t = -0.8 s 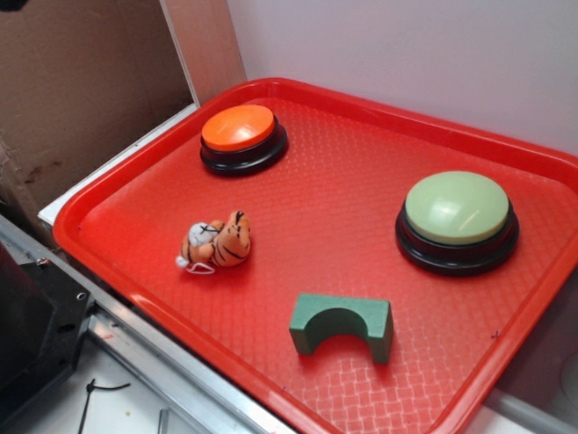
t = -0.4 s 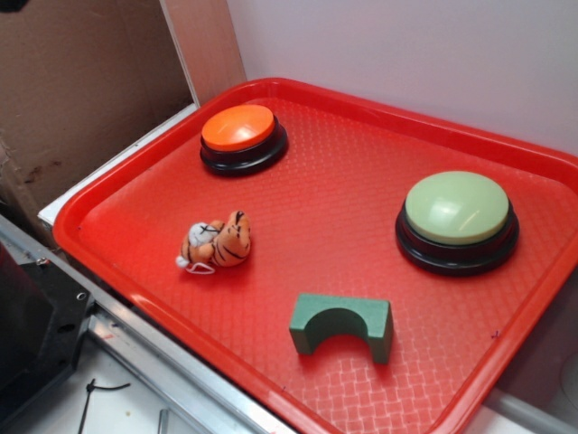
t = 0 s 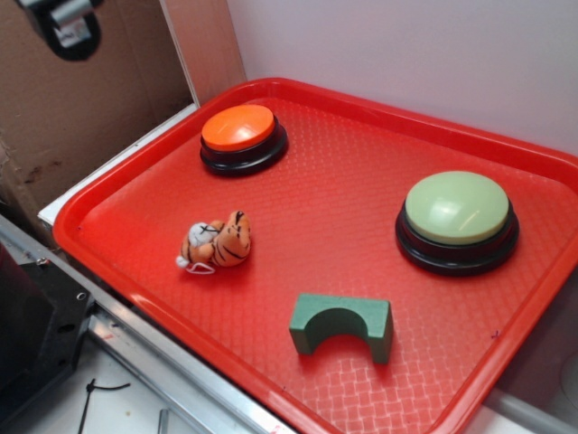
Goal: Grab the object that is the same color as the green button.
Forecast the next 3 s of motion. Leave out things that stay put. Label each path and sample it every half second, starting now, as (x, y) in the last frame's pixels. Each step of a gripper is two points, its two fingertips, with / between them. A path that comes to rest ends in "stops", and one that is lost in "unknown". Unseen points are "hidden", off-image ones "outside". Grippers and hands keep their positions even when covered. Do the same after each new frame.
green arch block: (342, 326) (342, 326) (342, 326) (342, 326) (342, 326) (294, 230) (246, 134)
robot's right gripper: (64, 12)/(94, 46) (253, 99)/(254, 160) (355, 232)/(329, 302) (366, 302)/(345, 378) (371, 315)/(361, 377) (332, 282)/(335, 314) (249, 147)/(272, 160)

